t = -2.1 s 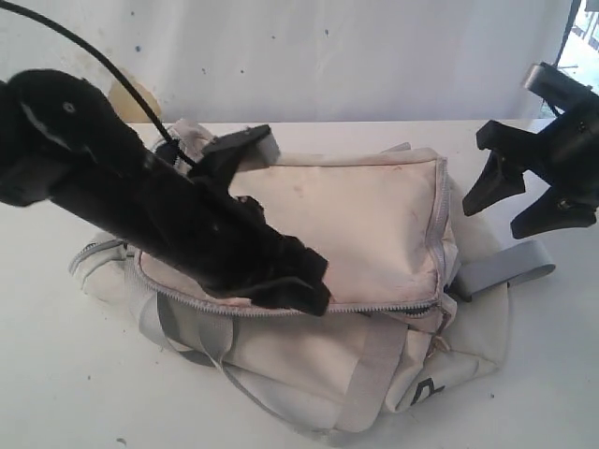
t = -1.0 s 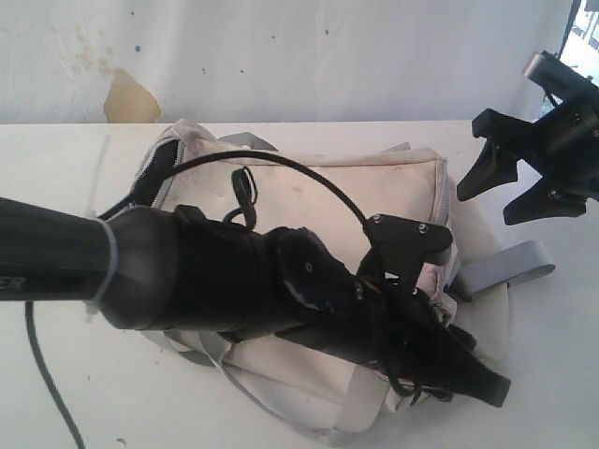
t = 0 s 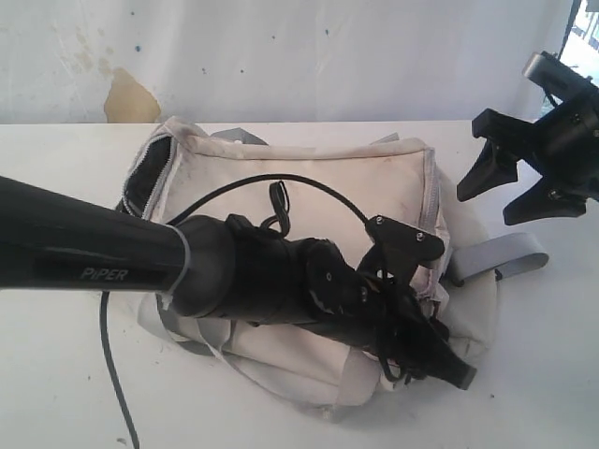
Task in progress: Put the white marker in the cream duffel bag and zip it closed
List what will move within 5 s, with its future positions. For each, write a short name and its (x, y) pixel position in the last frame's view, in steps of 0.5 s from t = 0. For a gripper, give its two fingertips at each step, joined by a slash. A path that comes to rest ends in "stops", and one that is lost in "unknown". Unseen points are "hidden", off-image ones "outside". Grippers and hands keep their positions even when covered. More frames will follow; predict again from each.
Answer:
cream duffel bag: (298, 261) (296, 255) (296, 254) (295, 251) (295, 244) (293, 245) (290, 250) stops
robot's left gripper: (416, 335)/(458, 362) (421, 294)/(448, 305) (365, 269)/(379, 276) (349, 292)/(367, 303) (376, 276)/(396, 285) (392, 244)/(440, 245) (380, 288)/(428, 290) (381, 270)/(427, 258) (408, 265)/(440, 257) (398, 277)/(423, 273) (396, 267)/(405, 264)
robot's right gripper: (458, 196)/(502, 218) (459, 192)/(503, 214) (434, 200)/(476, 219) (395, 197)/(430, 213) (365, 127)/(367, 132) (350, 129)/(352, 133) stops

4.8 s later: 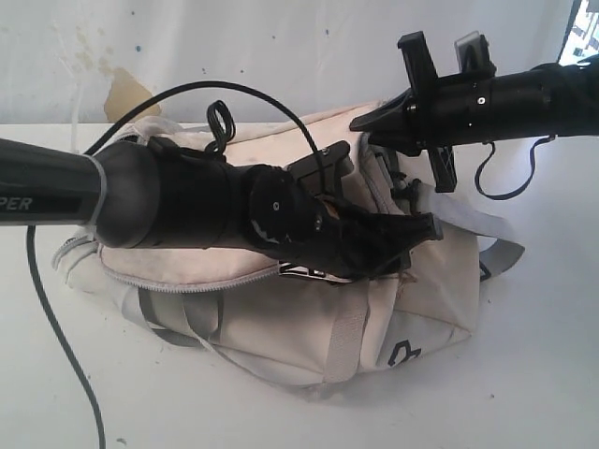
cream duffel bag: (288, 250) (288, 251) (285, 257) (279, 265) (279, 266) (280, 267) (284, 276) (285, 279) stops
robot's left gripper: (383, 271)/(418, 262) (407, 271)/(409, 271) (382, 314)/(384, 315) (307, 327)/(308, 328) (300, 307)/(301, 309) (260, 279)/(260, 280) (340, 305)/(340, 307) (308, 296)/(308, 298) (307, 300)/(307, 302) (307, 308)/(308, 310) (314, 314)/(314, 315)
robot's right gripper: (348, 129)/(350, 134) (351, 132)/(353, 137) (354, 141)/(356, 146) (358, 163)/(361, 167) (383, 156)/(385, 161) (397, 155)/(399, 159) (405, 143)/(432, 182) (431, 176)/(447, 174) (427, 259)/(449, 225) (418, 319)/(435, 260) (382, 305)/(400, 240)

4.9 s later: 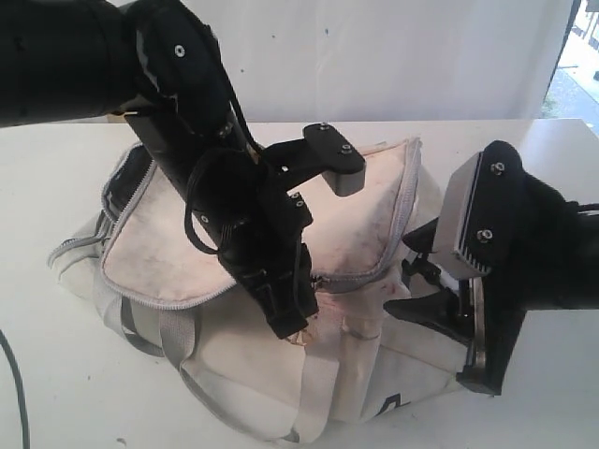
cream duffel bag: (283, 281) (283, 282) (282, 282) (279, 276) (273, 262) (268, 260) (267, 265) (267, 268) stops
robot's left gripper: (309, 312)/(309, 314) (310, 303)/(311, 304) (318, 307)/(319, 308) (272, 295)/(273, 296) (80, 213)/(81, 214) (38, 191)/(39, 192) (45, 196)/(46, 196) (46, 190)/(47, 191) (49, 188)/(51, 189) (42, 201)/(43, 201) (48, 195)/(49, 196)
robot's right gripper: (389, 312)/(407, 247) (364, 314)/(374, 259) (347, 307)/(358, 264) (357, 282)/(360, 274) (389, 242)/(393, 234) (385, 271)/(388, 264) (367, 247)/(407, 220) (319, 238)/(370, 205) (283, 234)/(323, 218) (183, 240)/(240, 200) (160, 274)/(200, 230)

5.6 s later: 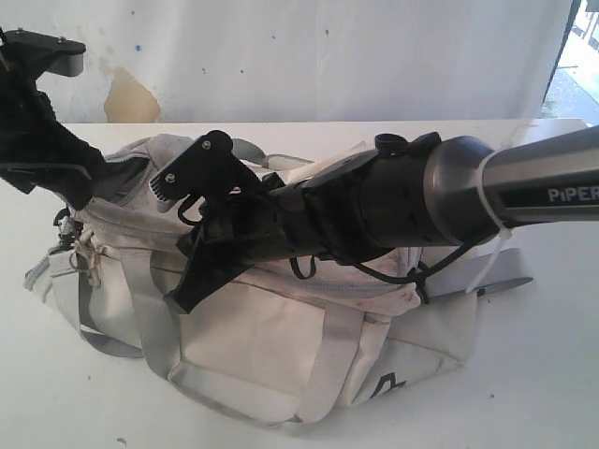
cream duffel bag: (267, 275) (267, 275) (267, 275) (267, 275) (267, 275) (267, 281) (268, 289) stops
robot's left gripper: (32, 186)/(86, 205) (36, 229)/(88, 238) (39, 250)/(92, 258) (72, 237)/(117, 245) (94, 248)/(113, 252) (70, 283)/(87, 292) (72, 181)/(91, 186) (85, 165)/(105, 168) (116, 162)/(134, 165) (117, 151)/(136, 142) (123, 150)/(142, 137)
robot's right gripper: (179, 250)/(181, 248) (179, 250)/(181, 248) (179, 250)/(181, 248) (179, 250)/(181, 248) (178, 251)/(180, 248) (212, 254)/(214, 251) (216, 295)/(218, 292) (217, 319)/(218, 315) (195, 313)/(213, 285) (178, 282)/(210, 243) (122, 253)/(150, 227)

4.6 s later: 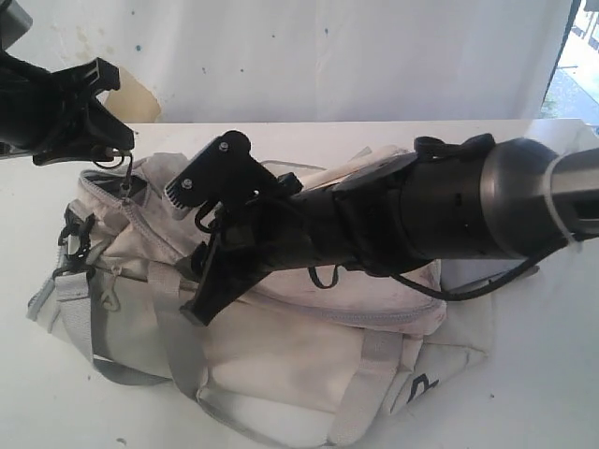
robot's left gripper: (118, 152)/(136, 142) (128, 146)/(146, 132) (137, 157)/(154, 142) (132, 147)/(150, 133) (66, 141)/(89, 134) (86, 72)/(108, 70) (109, 73)/(128, 73) (81, 68)/(131, 72) (37, 62)/(61, 64) (10, 44)/(23, 45) (4, 62)/(17, 64)
robot's right gripper: (177, 275)/(209, 236) (121, 250)/(149, 224) (137, 255)/(168, 227) (149, 250)/(154, 246) (134, 280)/(138, 275) (132, 293)/(136, 288) (153, 280)/(157, 276) (126, 263)/(182, 225) (155, 133)/(205, 117) (450, 58)/(477, 41) (443, 82)/(470, 71)

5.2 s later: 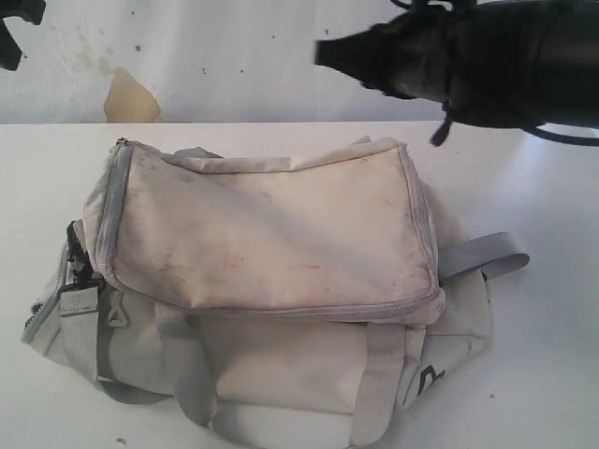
robot's left gripper: (4, 61)/(17, 62) outside/(6, 90) outside outside outside outside outside outside outside stops
robot's right gripper: (343, 59)/(370, 62) (361, 193)/(376, 194) (588, 265)/(590, 265) outside outside outside outside outside outside outside outside

